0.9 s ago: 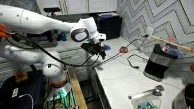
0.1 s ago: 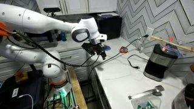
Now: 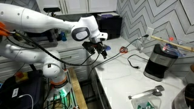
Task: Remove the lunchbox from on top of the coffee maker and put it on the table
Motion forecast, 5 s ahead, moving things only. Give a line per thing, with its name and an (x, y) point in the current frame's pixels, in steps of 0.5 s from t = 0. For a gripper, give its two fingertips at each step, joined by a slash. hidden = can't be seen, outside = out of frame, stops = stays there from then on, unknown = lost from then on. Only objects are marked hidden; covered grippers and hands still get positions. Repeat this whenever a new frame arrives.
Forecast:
gripper: (105, 59)/(100, 54) (117, 51)/(112, 45) (131, 42)/(128, 33) (142, 38)/(140, 29) (146, 43)/(147, 33) (153, 54)/(157, 44) (156, 53)/(159, 43) (159, 52)/(163, 42) (162, 52)/(167, 43) (163, 54)/(168, 46) (164, 52)/(166, 50)

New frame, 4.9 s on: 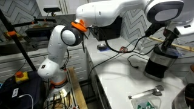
clear plastic lunchbox: (173, 48) (168, 47) (166, 47) (166, 41) (160, 41) (154, 41) (138, 52) (123, 64) (117, 71) (121, 72) (124, 74)
wooden spatula: (175, 45) (172, 45) (170, 45) (169, 38) (163, 38) (158, 38) (140, 51) (124, 64) (117, 71) (120, 71) (123, 73)
gripper: (164, 53)/(167, 48) (162, 52)/(163, 51) (161, 52)/(162, 51) (162, 46)/(163, 45) (152, 40)/(152, 39) (146, 46)/(146, 45) (128, 57)/(129, 57) (113, 65)/(114, 65) (107, 69)/(108, 69) (110, 69)/(110, 69) (113, 74)/(113, 74)

